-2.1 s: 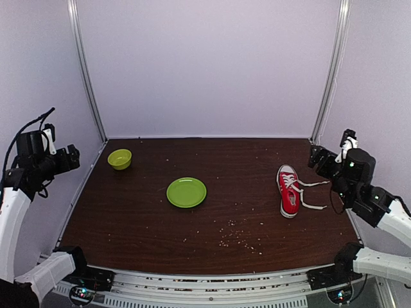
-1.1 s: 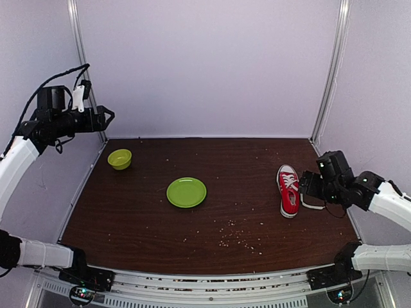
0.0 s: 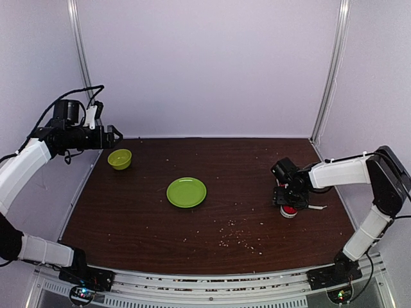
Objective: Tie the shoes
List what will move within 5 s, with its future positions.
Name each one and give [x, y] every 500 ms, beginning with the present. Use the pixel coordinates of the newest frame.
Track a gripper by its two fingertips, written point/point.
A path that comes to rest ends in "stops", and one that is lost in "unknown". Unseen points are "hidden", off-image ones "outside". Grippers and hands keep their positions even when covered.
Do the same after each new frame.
red sneaker with white laces: [288, 191] [265, 207] [246, 222] [228, 237] [225, 239] stops
left gripper: [123, 135]/[122, 137] [123, 136]/[123, 138] [123, 136]/[122, 138] [122, 135]/[121, 138] [121, 135]/[121, 138] [121, 135]/[121, 138] [122, 136]/[121, 138] [147, 148]/[146, 151] [208, 180]/[207, 183] [221, 184]/[220, 187] [225, 190]/[225, 193]
right gripper: [277, 201]/[276, 205] [261, 218]/[262, 223] [259, 215]/[259, 221] [262, 203]/[262, 211] [258, 203]/[259, 210] [253, 206]/[255, 211] [251, 209]/[253, 212] [249, 198]/[250, 200] [242, 169]/[242, 171] [240, 171]/[240, 174] [234, 176]/[235, 180]

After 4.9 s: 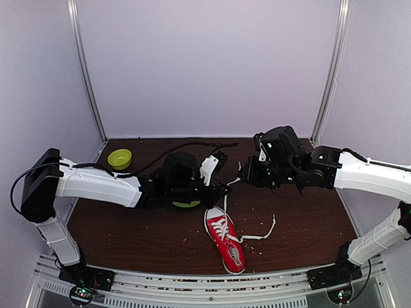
left gripper: [231, 187]/[231, 191] [203, 200]/[203, 203] [195, 217]/[194, 220] [208, 219]/[206, 221] [211, 218]/[210, 220] [220, 210]/[219, 213] [233, 210]/[233, 213] [238, 208]/[237, 210] [229, 198]/[228, 201] [220, 194]/[219, 196] [222, 201]/[220, 203]
right gripper: [238, 173]/[239, 176] [226, 187]/[226, 194] [268, 209]/[270, 216] [269, 217]/[272, 222] [268, 222]/[271, 225] [265, 219]/[267, 221] [264, 176]/[264, 178] [260, 159]/[261, 162] [262, 152]/[263, 155] [269, 153]/[269, 155] [270, 162]/[270, 165]

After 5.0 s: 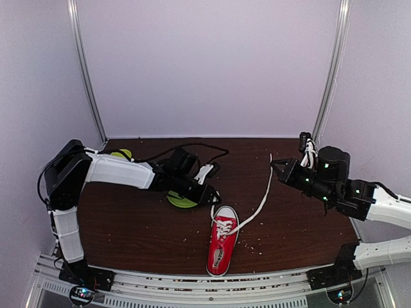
left gripper: [222, 201]/[220, 203] [222, 211]/[221, 213] [226, 213]/[224, 215] [228, 211]/[226, 213] [226, 210]/[225, 213] [237, 214]/[235, 216] [237, 216]/[236, 218] [239, 216]/[238, 219] [240, 217]/[239, 220] [218, 200]/[215, 206] [171, 157]/[170, 161]
right gripper: [270, 162]/[270, 165] [269, 164]/[269, 167] [269, 165]/[269, 168] [269, 164]/[269, 167] [268, 162]/[268, 164] [260, 144]/[261, 147] [255, 144]/[256, 146] [254, 145]/[254, 147] [254, 144]/[254, 147] [278, 188]/[278, 191] [299, 216]/[299, 219]

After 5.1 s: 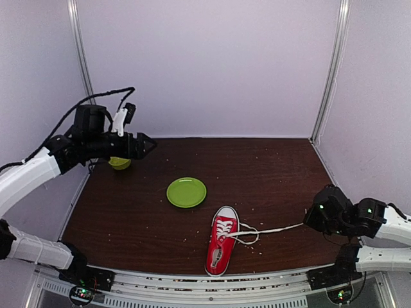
left gripper: [157, 143]/[156, 146] [111, 134]/[110, 137] [109, 136]/[109, 139] [109, 136]/[109, 139] [110, 137]/[110, 139] [121, 140]/[120, 144] [204, 202]/[202, 206] [230, 208]/[229, 211] [229, 207]/[229, 209] [226, 209]/[226, 211] [225, 210]/[225, 212]
right gripper: [304, 220]/[304, 223] [304, 219]/[305, 226] [256, 216]/[258, 223] [251, 227]/[253, 233] [250, 233]/[252, 237] [251, 219]/[253, 223] [233, 176]/[233, 179] [230, 167]/[231, 170] [241, 166]/[244, 175] [273, 199]/[275, 208] [280, 230]/[283, 236]

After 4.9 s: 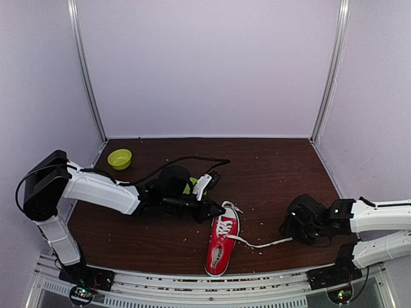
left gripper: [225, 210]/[225, 212] [225, 210]/[225, 212] [225, 210]/[224, 213] [225, 211]/[224, 213] [225, 211]/[224, 214] [229, 214]/[228, 217] [233, 217]/[232, 219] [233, 219]/[232, 221] [235, 220]/[234, 222] [238, 217]/[237, 219] [233, 218]/[232, 220]
right gripper: [281, 229]/[284, 236] [277, 232]/[281, 237] [264, 227]/[268, 231] [268, 236]/[271, 240] [268, 240]/[271, 243] [259, 212]/[260, 215] [245, 182]/[245, 185] [235, 169]/[236, 172] [233, 167]/[234, 170] [232, 169]/[232, 172] [226, 171]/[227, 174]

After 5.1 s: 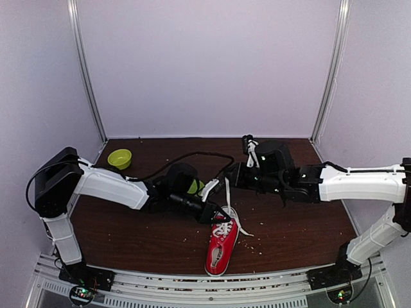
right gripper: [224, 172]/[225, 175] [215, 169]/[216, 172] [241, 182]/[245, 190] [240, 213]/[243, 218] [231, 220]/[233, 224] [228, 224]/[230, 227] [226, 224]/[227, 226] [234, 223]/[235, 226] [223, 231]/[225, 233] [208, 238]/[210, 241] [210, 236]/[213, 241]

